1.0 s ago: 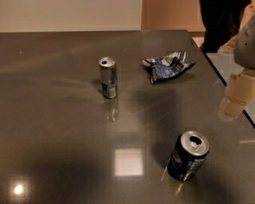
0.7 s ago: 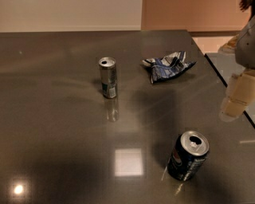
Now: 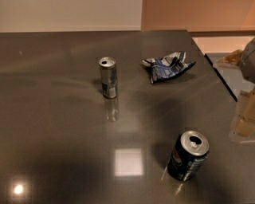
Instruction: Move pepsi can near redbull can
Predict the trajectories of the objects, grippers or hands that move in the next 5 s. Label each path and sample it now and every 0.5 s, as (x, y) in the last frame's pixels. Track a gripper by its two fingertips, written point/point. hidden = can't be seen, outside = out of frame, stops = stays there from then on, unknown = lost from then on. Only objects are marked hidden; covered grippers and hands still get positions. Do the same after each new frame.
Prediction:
dark blue Pepsi can: (188, 156) (188, 156) (188, 156) (188, 156) (188, 157) (185, 154) (178, 138) (166, 116) (143, 84) (138, 79) (135, 78)
robot gripper with beige fingers: (214, 65)/(233, 139) (203, 83)/(234, 163) (192, 100)/(235, 186) (182, 111)/(224, 199) (178, 126)/(207, 188) (175, 132)/(190, 169) (170, 116)/(181, 151) (160, 94)/(166, 127) (142, 61)/(141, 91) (137, 58)/(134, 85) (134, 58)/(131, 84)

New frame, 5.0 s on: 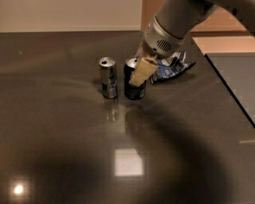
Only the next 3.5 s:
dark blue Pepsi can: (135, 78) (134, 80) (133, 82) (132, 84) (131, 85) (131, 86) (131, 86) (131, 88)
robot gripper with beige fingers: (134, 58)/(131, 84) (133, 60)/(130, 86) (132, 62)/(129, 87) (131, 64)/(128, 88) (130, 65)/(127, 90) (130, 66)/(127, 91) (130, 66)/(127, 91) (130, 62)/(128, 97)

